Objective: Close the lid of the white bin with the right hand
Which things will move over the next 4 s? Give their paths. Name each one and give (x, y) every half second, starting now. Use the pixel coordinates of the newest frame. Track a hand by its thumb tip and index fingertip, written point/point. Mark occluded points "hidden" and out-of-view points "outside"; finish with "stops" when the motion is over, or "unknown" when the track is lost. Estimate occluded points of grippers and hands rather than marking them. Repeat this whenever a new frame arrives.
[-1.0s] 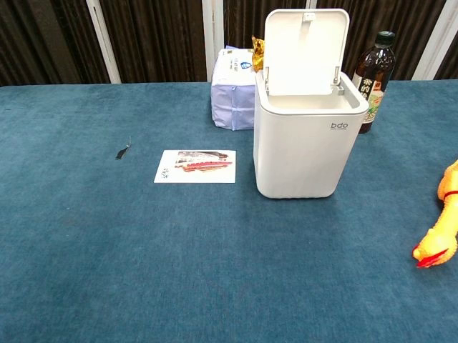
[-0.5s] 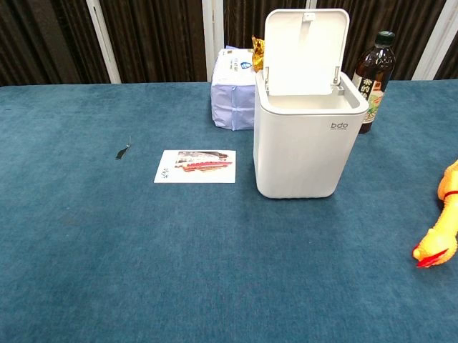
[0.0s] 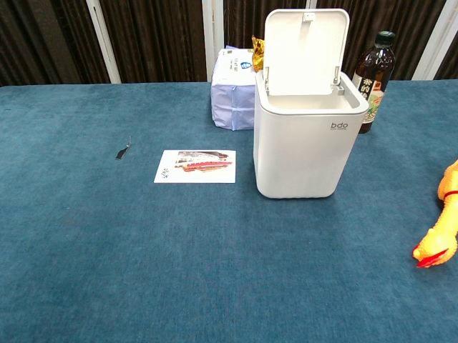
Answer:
white bin lid: (306, 52) (306, 52) (306, 52) (306, 52) (308, 53) (307, 73) (309, 89) stops
right robot hand: outside outside outside (371, 8)/(335, 12) (357, 20)/(326, 18) (361, 53)/(316, 65) (353, 82)/(307, 94) (350, 85)/(305, 97) (402, 64)/(377, 32)

